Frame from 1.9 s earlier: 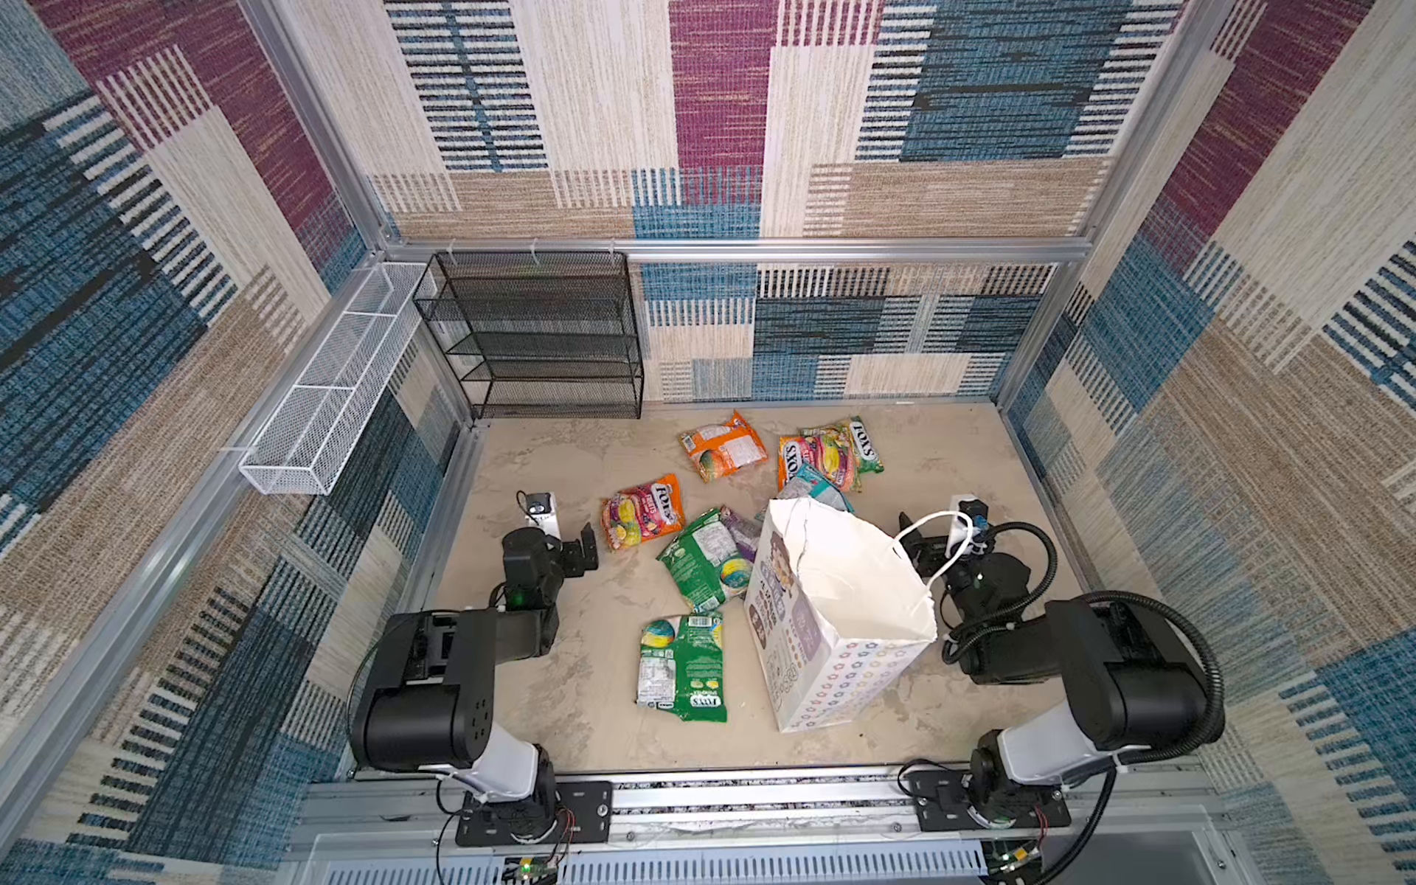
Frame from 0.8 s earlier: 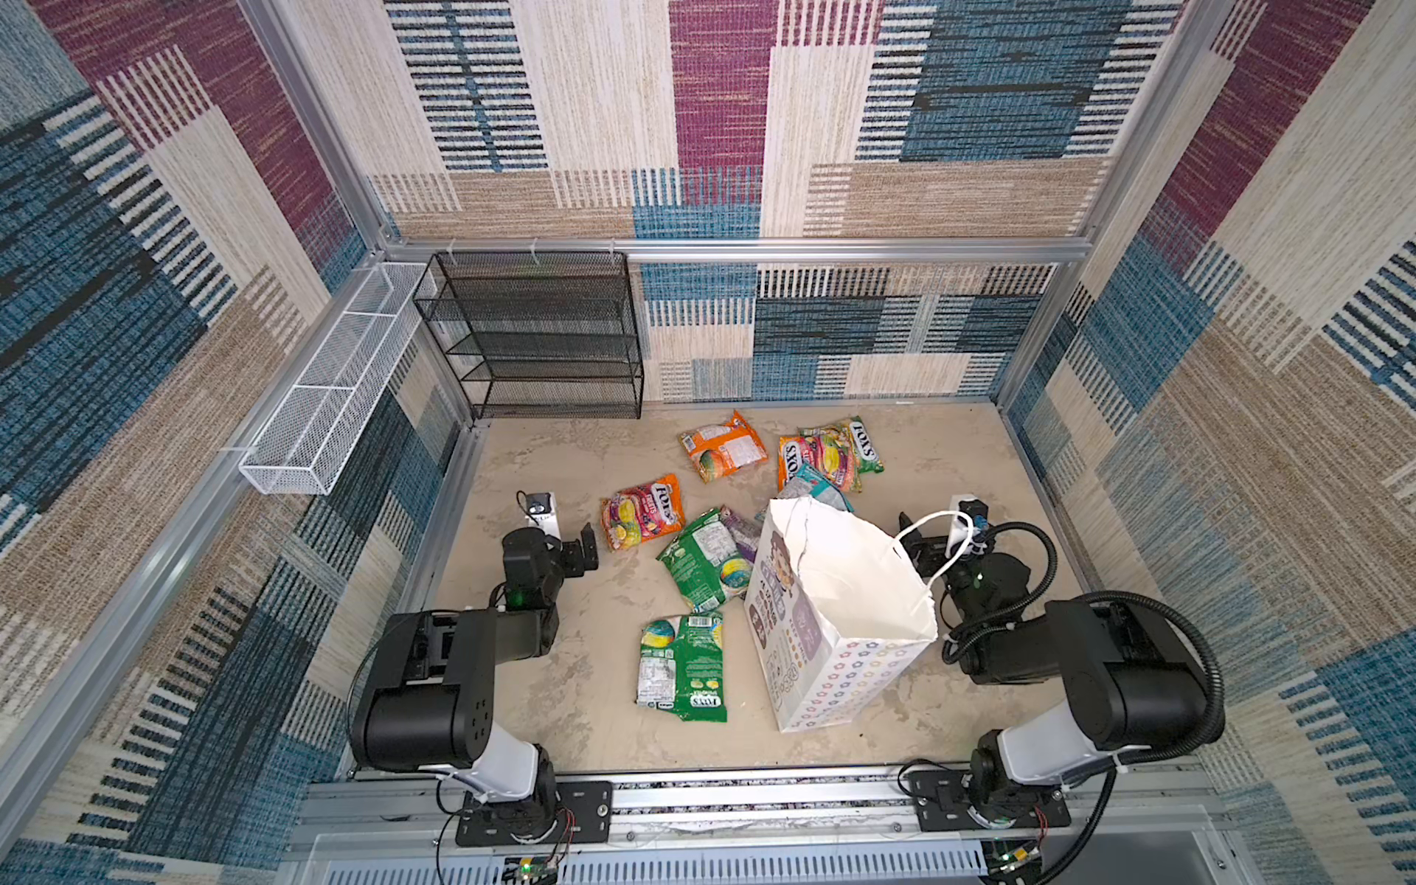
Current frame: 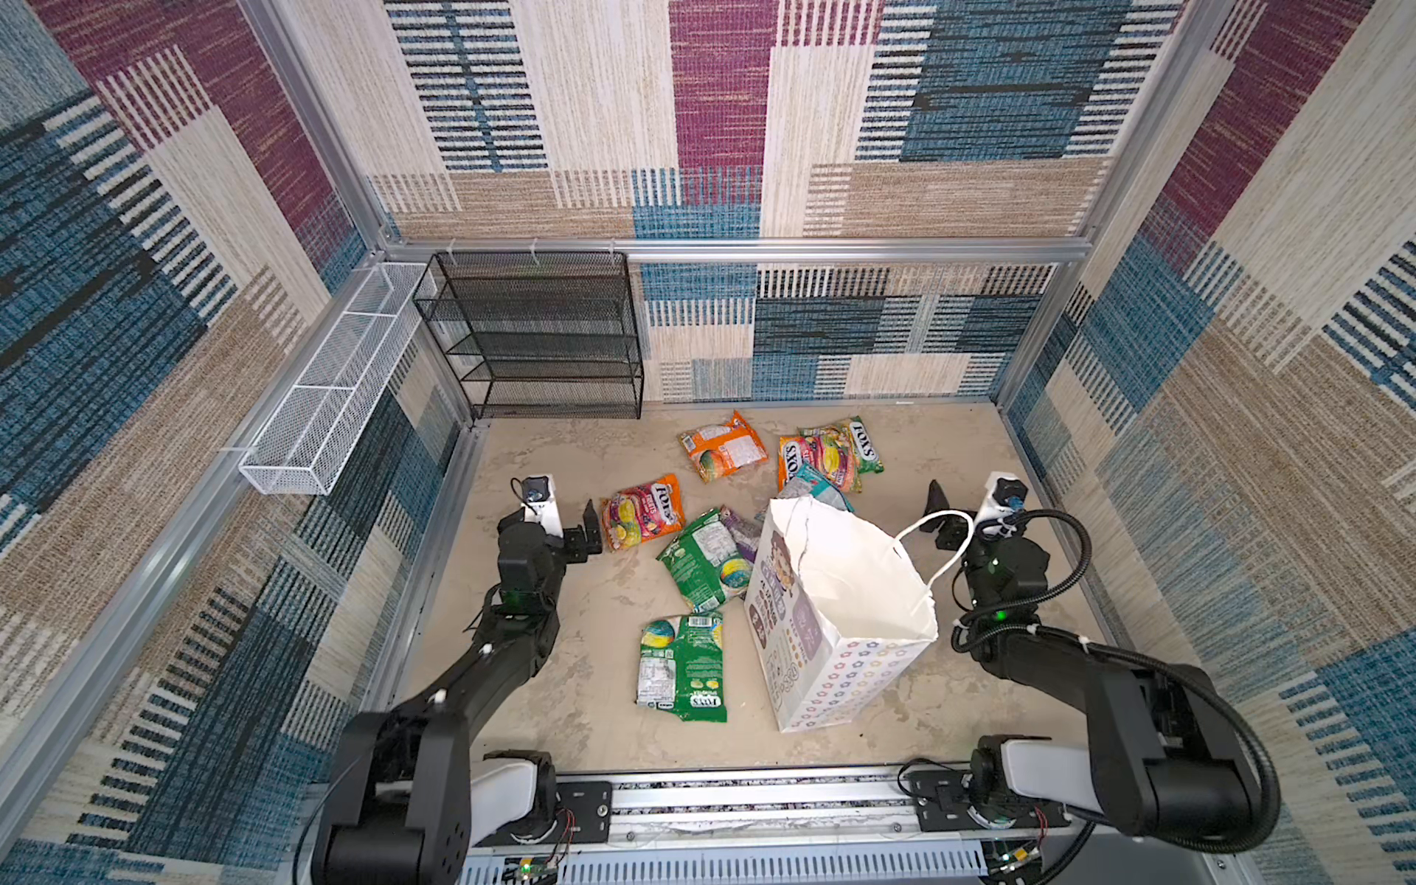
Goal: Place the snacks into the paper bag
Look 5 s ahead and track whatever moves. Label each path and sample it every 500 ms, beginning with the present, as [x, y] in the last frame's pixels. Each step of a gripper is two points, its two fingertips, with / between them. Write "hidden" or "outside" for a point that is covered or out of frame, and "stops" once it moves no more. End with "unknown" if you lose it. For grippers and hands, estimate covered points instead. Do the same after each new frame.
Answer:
white patterned paper bag: [836, 611] [836, 611] [836, 611] [836, 611] [831, 612] [830, 611] [849, 538] [900, 519] [899, 534] [893, 538] [885, 545]
robot's left gripper: [528, 508]/[587, 504] [531, 517]/[568, 477] [578, 527]/[608, 500] [584, 566]/[624, 553] [584, 580]/[625, 571] [576, 581]/[620, 571] [591, 589]/[628, 577] [606, 623]/[642, 601] [615, 658]/[659, 629] [621, 674]/[664, 643] [644, 665]/[681, 646]
robot's right gripper: [936, 484]/[995, 491] [1023, 439]/[1075, 479] [971, 425]/[1020, 442] [916, 500]/[962, 507] [871, 565]/[902, 566] [884, 562]/[887, 562] [917, 506]/[919, 506] [964, 506]/[966, 506] [964, 525]/[967, 525] [938, 519]/[941, 519] [928, 522]/[930, 522]

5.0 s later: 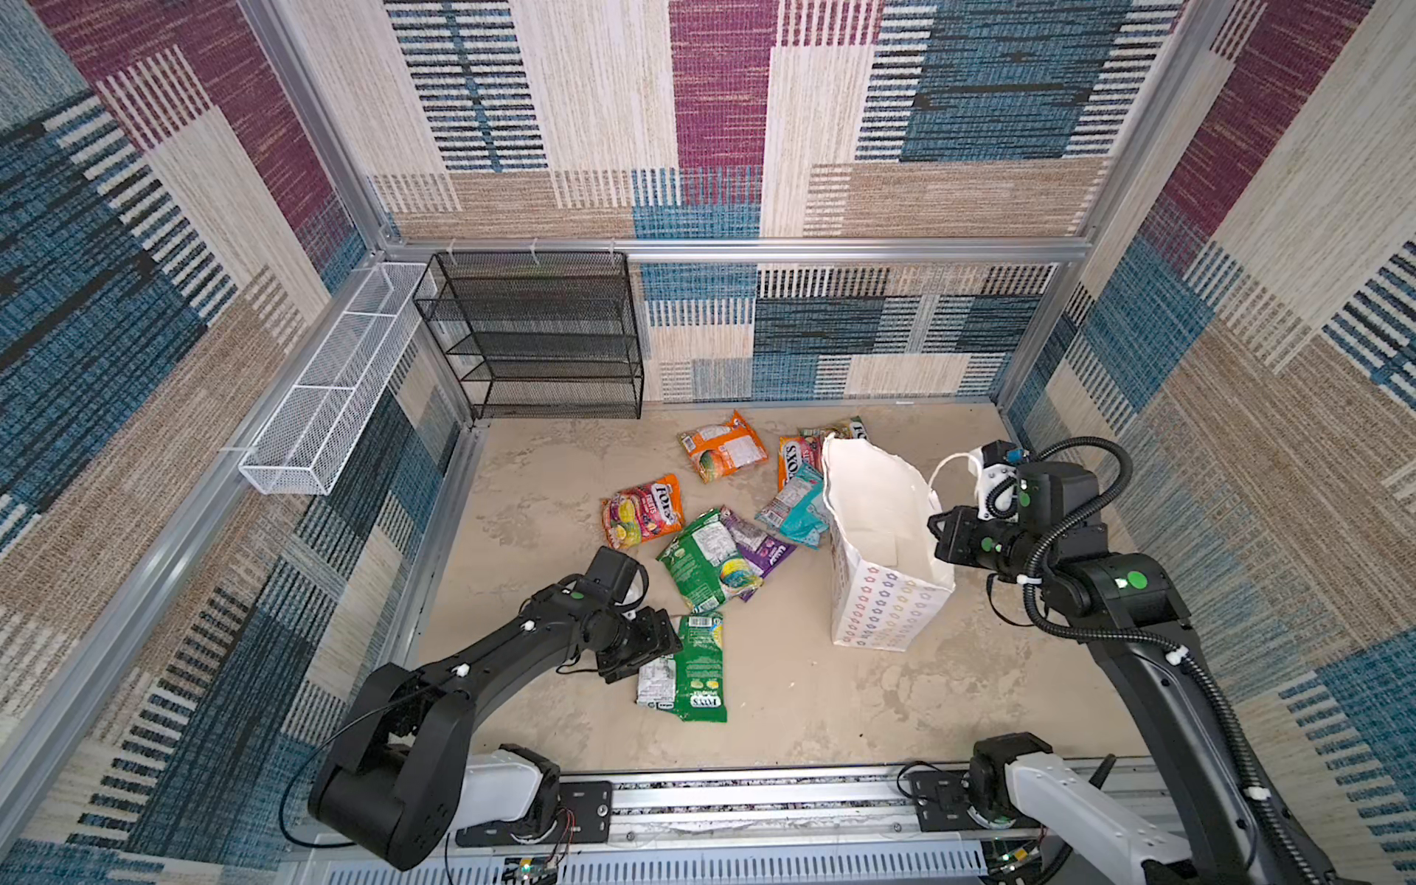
white patterned paper bag: [885, 544] [881, 551] [878, 553] [876, 555] [888, 566] [891, 576] [890, 579] [893, 578] stops
green candy packet: [684, 666] [688, 666] [693, 662] [697, 626] [710, 560] [769, 509] [859, 481] [897, 521] [900, 552] [895, 572] [897, 591]
robot's left gripper: [643, 667]/[681, 647] [654, 657]/[674, 647] [673, 642]/[675, 641] [674, 608]/[677, 606] [675, 545]/[678, 543] [746, 490]/[749, 488] [845, 455]/[851, 456] [898, 495]/[903, 496] [898, 528]/[904, 530] [895, 533]/[900, 534] [884, 521]/[952, 531]
robot's right gripper: [929, 522]/[930, 522] [926, 523]/[927, 523] [923, 525]/[925, 525] [923, 525]/[925, 525] [939, 536]/[941, 537] [945, 557]/[947, 558] stops

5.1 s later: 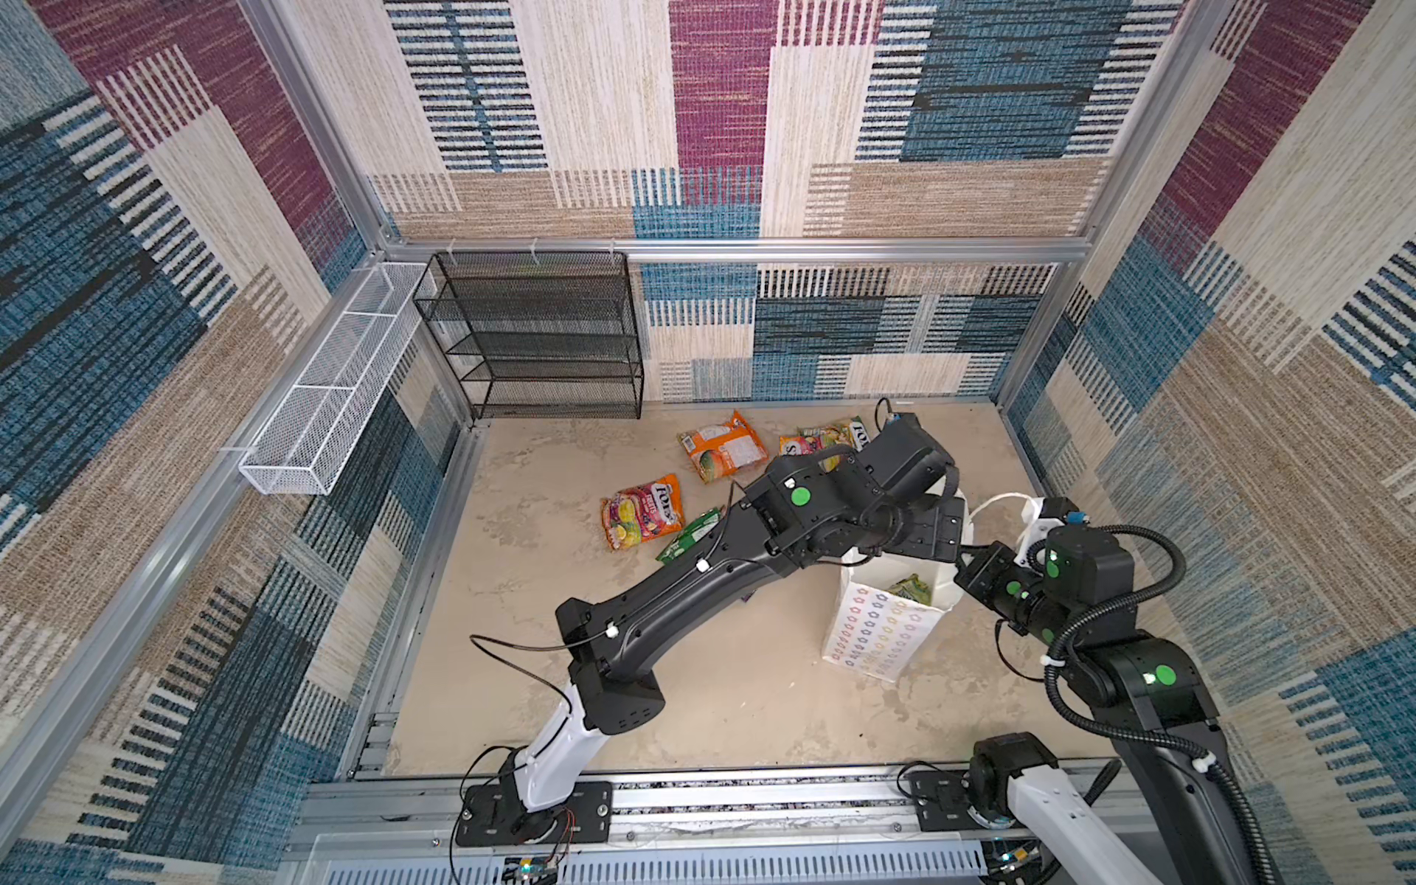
green candy packet: [708, 560] [708, 560] [708, 560] [708, 560] [708, 560] [708, 560] [710, 562] [713, 560] [717, 558] [711, 551] [704, 526]
robot's left gripper: [887, 518]/[960, 529] [846, 499]/[927, 518] [670, 521]/[735, 545] [614, 567]/[676, 563] [641, 576]/[673, 545] [654, 568]/[691, 542] [668, 579]/[709, 561] [681, 577]/[706, 566] [693, 567]/[695, 566] [690, 552]/[692, 551] [668, 545]/[670, 544]

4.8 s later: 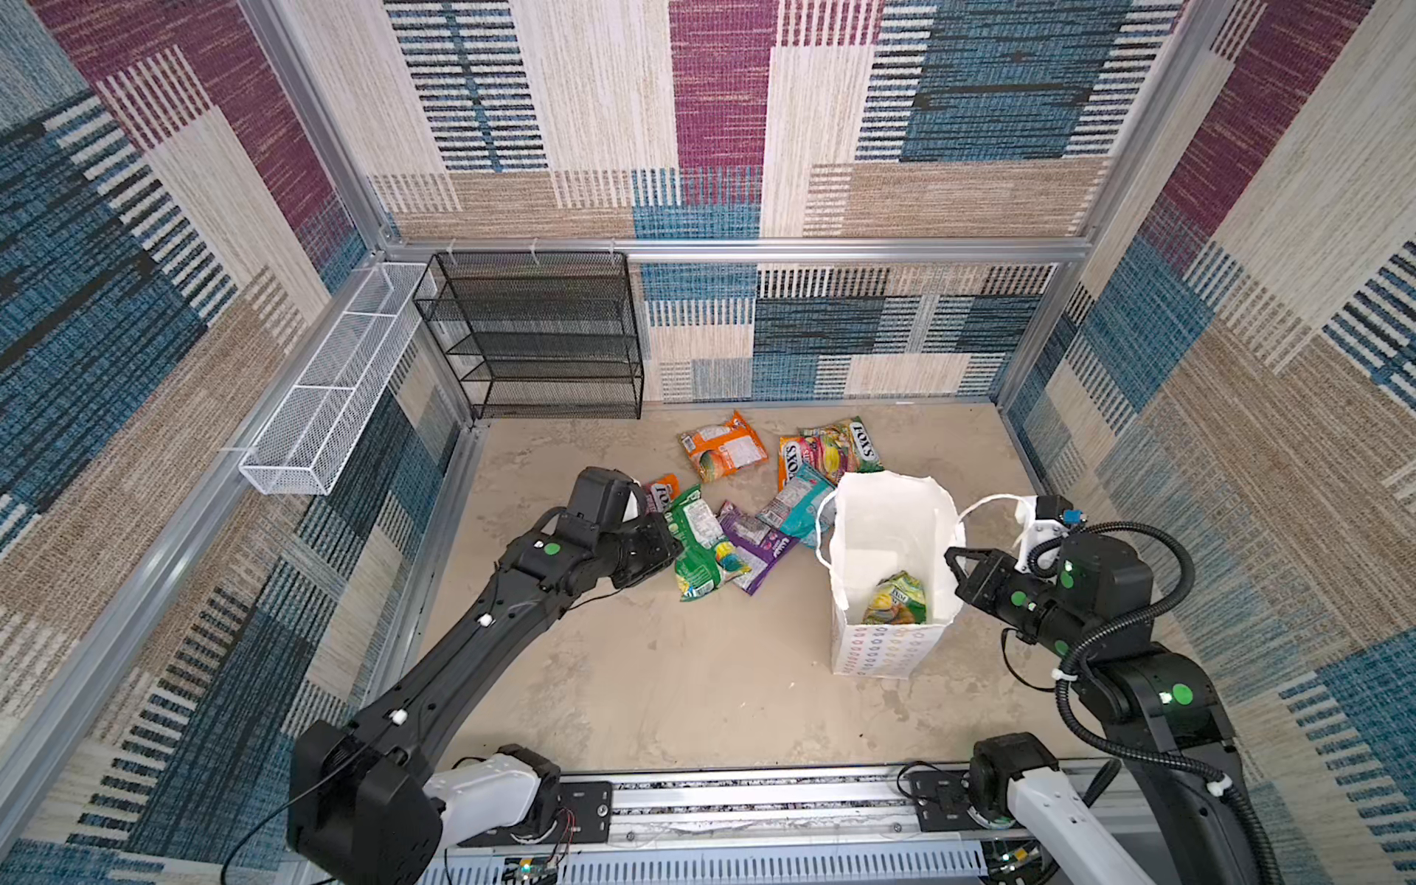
white patterned paper bag: [889, 571] [889, 571] [890, 573] [891, 575] [893, 580] [894, 586] [890, 592] [871, 589] [813, 592] [810, 599] [833, 596]
green candy packet: [894, 606] [894, 606] [898, 609] [897, 612] [895, 617] [894, 622] [893, 625] [883, 619] [836, 618] [821, 628] [840, 630]
green candy packet: [701, 544] [709, 490] [820, 472] [875, 518] [895, 560] [890, 585] [879, 598] [857, 601] [795, 610] [783, 616] [805, 610]
robot's left gripper: [678, 548]/[681, 546] [673, 500]/[675, 499] [800, 478]/[803, 479] [876, 512]/[880, 513] [899, 551]/[903, 553] [905, 570]/[910, 571] [887, 546]/[944, 565] [779, 532]/[844, 559] [673, 513]/[742, 524] [623, 525]/[689, 523] [617, 551]/[674, 534]
robot's right gripper: [946, 552]/[947, 553] [942, 551]/[944, 552] [945, 553]/[947, 554] [946, 553]/[948, 554] [948, 554]/[949, 555] [948, 559]/[949, 560] [952, 561]/[954, 562] [924, 548]/[925, 549] [868, 541]/[868, 541] [870, 567]/[871, 567] [900, 570]/[902, 570]

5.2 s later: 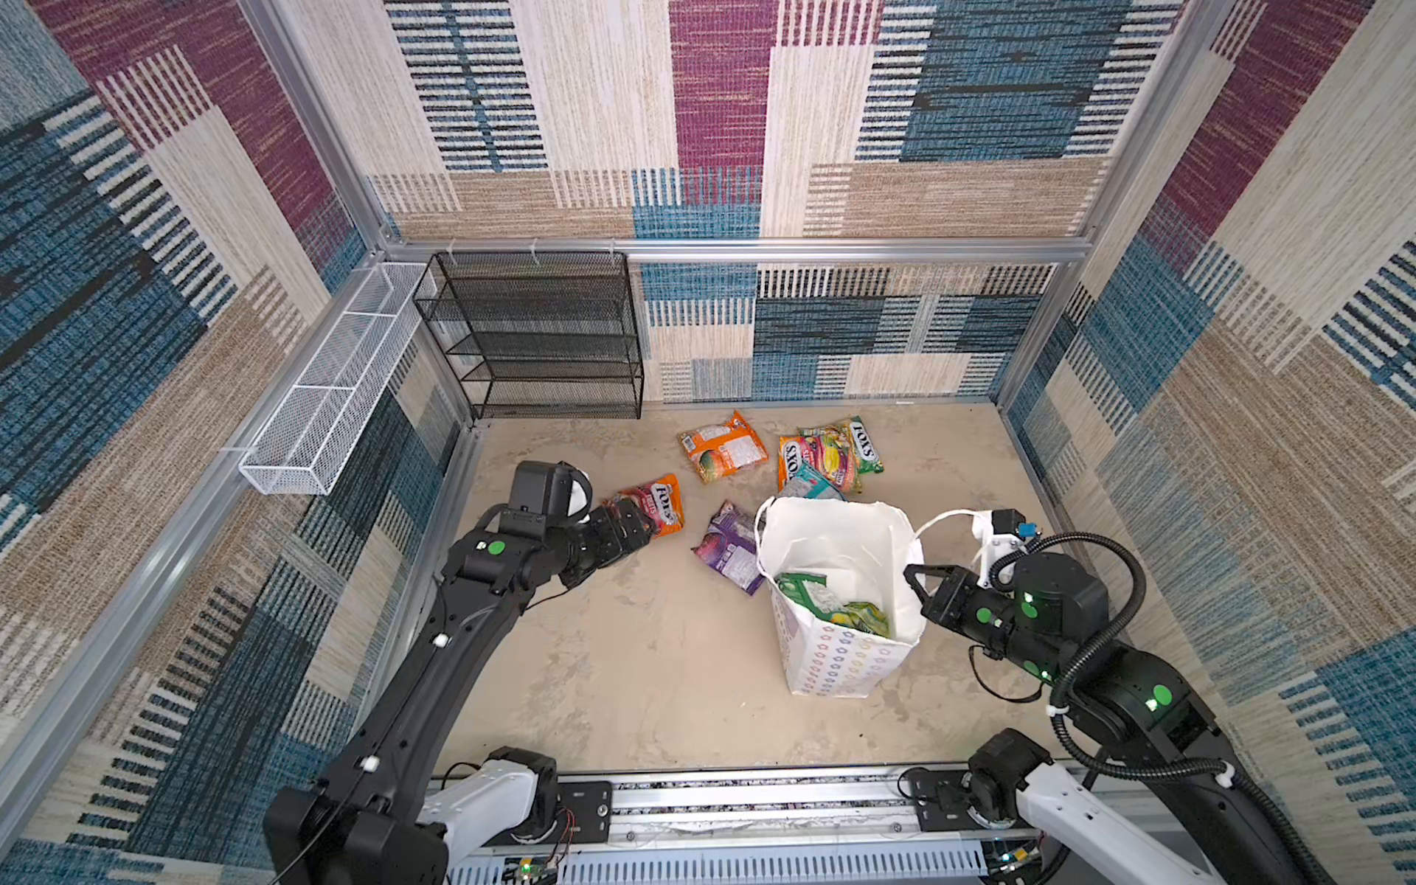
orange and pink candy packet: [642, 511] [642, 511] [642, 511] [653, 507] [648, 511] [626, 515] [603, 504] [635, 471] [783, 524] [834, 564] [865, 584]
robot's left gripper: [606, 554]/[654, 525] [596, 552]/[623, 514] [613, 543]/[630, 512] [633, 535]/[639, 521] [635, 520]/[637, 516] [615, 527]/[618, 523] [590, 528]/[594, 526] [611, 486]/[614, 484] [762, 529]/[767, 530] [833, 569]/[840, 572] [867, 580]/[875, 584]

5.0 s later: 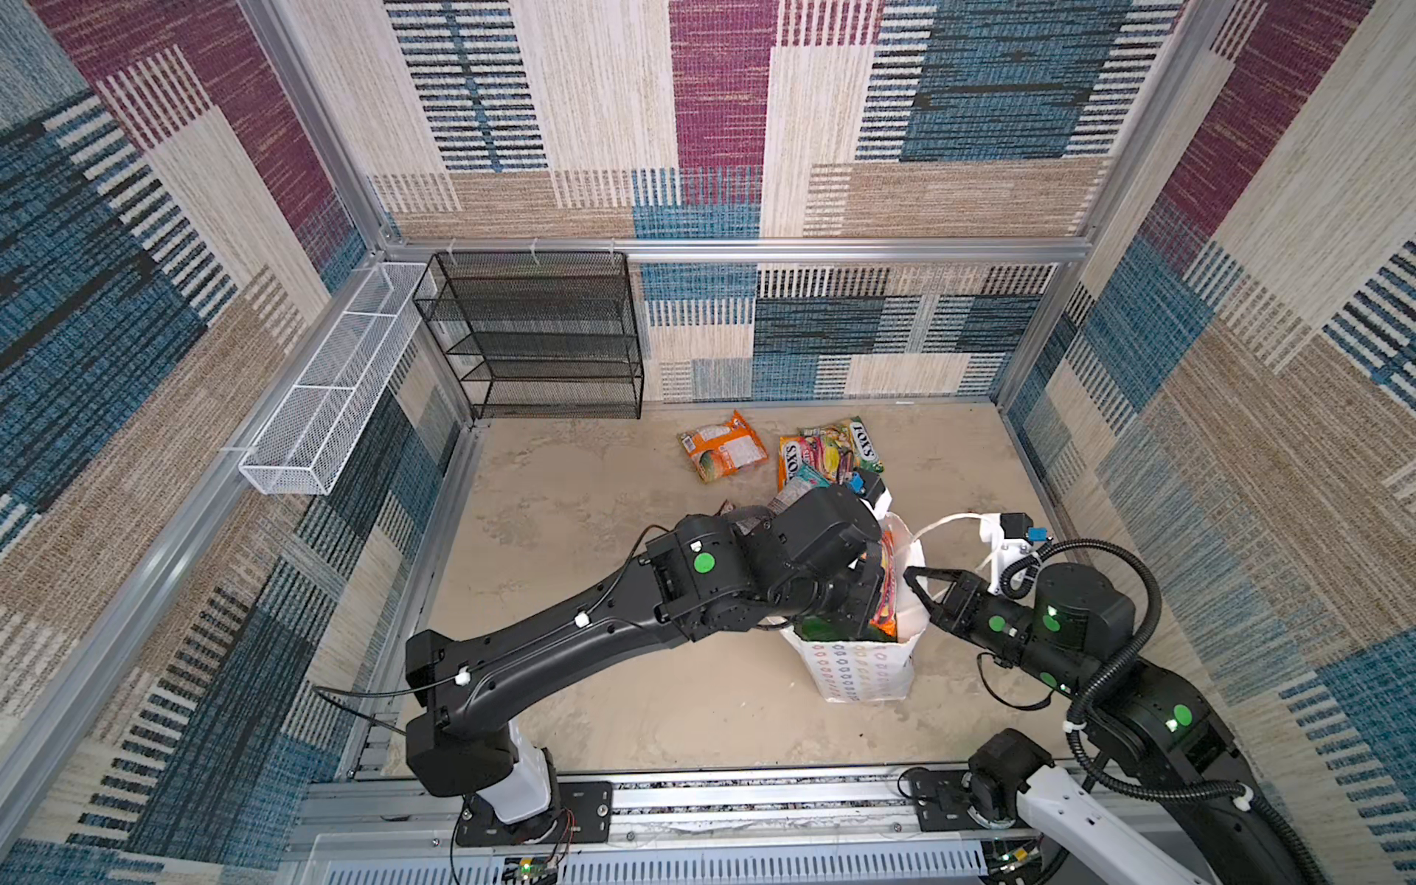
white patterned paper bag: [852, 602] [854, 604] [856, 609] [857, 611] [859, 610] [863, 608] [876, 593] [788, 551] [672, 547] [633, 568] [633, 575]
orange and pink candy packet: [865, 584] [858, 606] [855, 613] [850, 615] [851, 615] [856, 617] [867, 608] [772, 569] [670, 563] [636, 585] [639, 586]
robot's left gripper: [867, 580]/[875, 584] [879, 599]/[887, 603] [853, 556]/[919, 589] [711, 570]/[780, 588] [738, 565]/[803, 558] [772, 560]/[799, 553] [833, 555]/[836, 555] [729, 525]/[732, 525] [610, 523]/[612, 522] [585, 546]/[587, 546] [583, 548]/[585, 547]
robot's right gripper: [904, 572]/[905, 573] [902, 573]/[903, 574] [911, 578]/[912, 579] [915, 580]/[917, 580] [921, 581]/[922, 582] [927, 584]/[928, 585] [931, 568]/[932, 569] [840, 518]/[842, 518] [704, 514]/[706, 514] [670, 530]/[671, 530] [650, 508]/[680, 511]

